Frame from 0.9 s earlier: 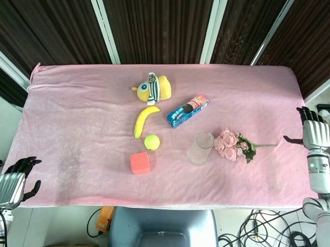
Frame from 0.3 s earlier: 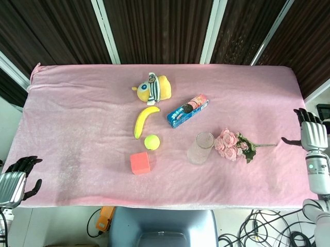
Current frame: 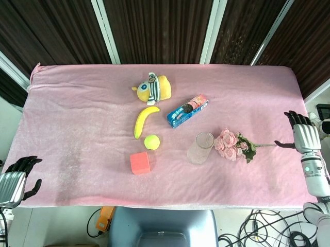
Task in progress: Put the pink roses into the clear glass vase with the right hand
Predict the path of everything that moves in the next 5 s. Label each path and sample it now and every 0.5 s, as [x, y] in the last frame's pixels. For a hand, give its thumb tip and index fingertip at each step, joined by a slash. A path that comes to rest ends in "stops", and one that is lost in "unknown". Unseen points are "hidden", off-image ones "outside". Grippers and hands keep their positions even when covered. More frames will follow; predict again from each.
pink rose bouquet: [236, 146] [236, 146] [236, 146] [247, 147] [265, 134] [259, 120] [239, 113] [220, 110] [207, 115] [203, 122] [204, 128]
left robot hand: [40, 180]/[42, 160] [40, 180]/[42, 160] [41, 180]/[43, 160] [39, 180]/[41, 160] [39, 180]/[41, 161] [39, 180]/[41, 161] [39, 181]/[41, 161] [37, 180]/[39, 160] [34, 179]/[36, 159] stops
right robot hand: [275, 142]/[284, 113] [249, 153]/[250, 123] [236, 157]/[230, 130] [242, 152]/[242, 131] [261, 140]/[264, 120] [263, 132]/[267, 104] [245, 123]/[245, 91] [226, 118]/[222, 88] [212, 121]/[207, 94] [208, 127]/[204, 103] [208, 132]/[205, 109]

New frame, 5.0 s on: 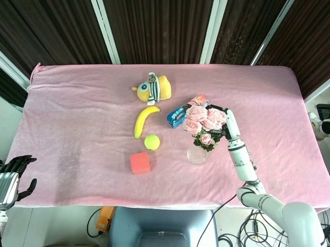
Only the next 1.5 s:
left robot hand: [35, 179]/[37, 159] [36, 179]/[38, 159] [38, 179]/[40, 159] [41, 178]/[43, 159]
right robot hand: [208, 132]/[205, 109] [209, 139]/[215, 100] [228, 154]/[236, 116] [253, 169]/[261, 134]

